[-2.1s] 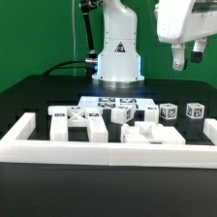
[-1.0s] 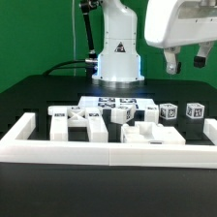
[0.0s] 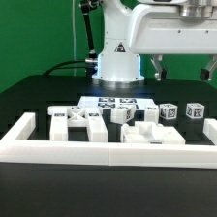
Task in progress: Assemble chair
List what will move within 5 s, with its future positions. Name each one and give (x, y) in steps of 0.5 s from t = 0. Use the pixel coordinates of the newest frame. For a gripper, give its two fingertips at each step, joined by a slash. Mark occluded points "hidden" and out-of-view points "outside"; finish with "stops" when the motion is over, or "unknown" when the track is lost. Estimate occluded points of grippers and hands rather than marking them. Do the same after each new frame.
white chair seat: (152, 135) (152, 135) (152, 135) (152, 135) (152, 135) (152, 135) (152, 136) (152, 136) (170, 135) (185, 135) (186, 136)
gripper: (165, 80)/(201, 80) (162, 98)/(198, 96) (164, 115)/(198, 113) (159, 127)/(193, 124) (157, 140)/(190, 137) (163, 140)/(185, 137) (173, 139)/(175, 139) (173, 139)/(175, 139) (191, 138)/(192, 138) (208, 140)/(210, 140) (202, 139)/(207, 138)

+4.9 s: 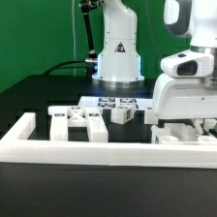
gripper: (205, 140)/(210, 139) (181, 131)/(212, 131) (167, 108)/(202, 106) (161, 106)/(195, 105) (152, 102)/(185, 101) (140, 101)/(173, 101) (139, 103)/(171, 103) (135, 105)/(167, 104) (138, 107)/(169, 106) (138, 112)/(168, 111) (137, 115)/(166, 114)

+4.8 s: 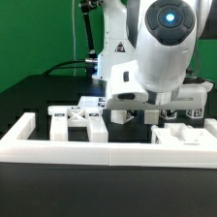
white chair leg: (152, 114) (152, 114) (153, 114) (155, 109) (160, 101) (165, 93) (171, 88) (177, 85) (188, 86) (194, 92) (195, 97)
gripper: (137, 114)/(166, 113) (138, 116)/(165, 115) (146, 116)/(159, 116) (148, 111)/(161, 110) (154, 96)/(168, 94) (156, 93)/(171, 92) (155, 96)/(171, 95) (172, 81)/(188, 80) (181, 82)/(196, 81) (184, 85)/(201, 84) (189, 89)/(205, 89)

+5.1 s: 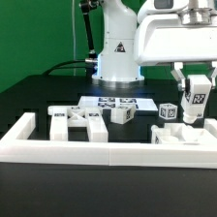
white chair leg: (196, 98) (204, 101) (206, 106) (210, 111) (212, 114) (212, 117) (213, 119) stops
gripper: (189, 90)/(205, 89) (197, 93)/(214, 92) (198, 95)/(215, 95) (205, 99)/outside (206, 105)/outside (207, 110)/outside (207, 109)/outside (207, 111)/outside (196, 112)/outside (194, 93)/outside (199, 102)/outside

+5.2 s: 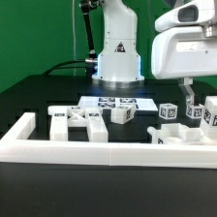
white chair seat: (185, 137) (185, 137) (185, 137) (185, 137) (187, 136) (192, 135) stops
gripper: (197, 105)/outside (200, 109)/outside (199, 109)/outside (209, 108)/outside (209, 107)/outside (211, 105)/outside (212, 104)/outside (214, 103)/outside (215, 103)/outside (210, 101)/outside (203, 104)/outside

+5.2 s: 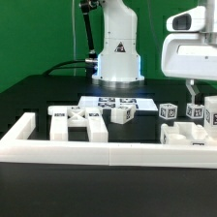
gripper: (202, 104)/outside (199, 107)/outside (202, 108)/outside (210, 107)/outside (209, 106)/outside (210, 106)/outside (212, 106)/outside outside outside outside (212, 104)/outside

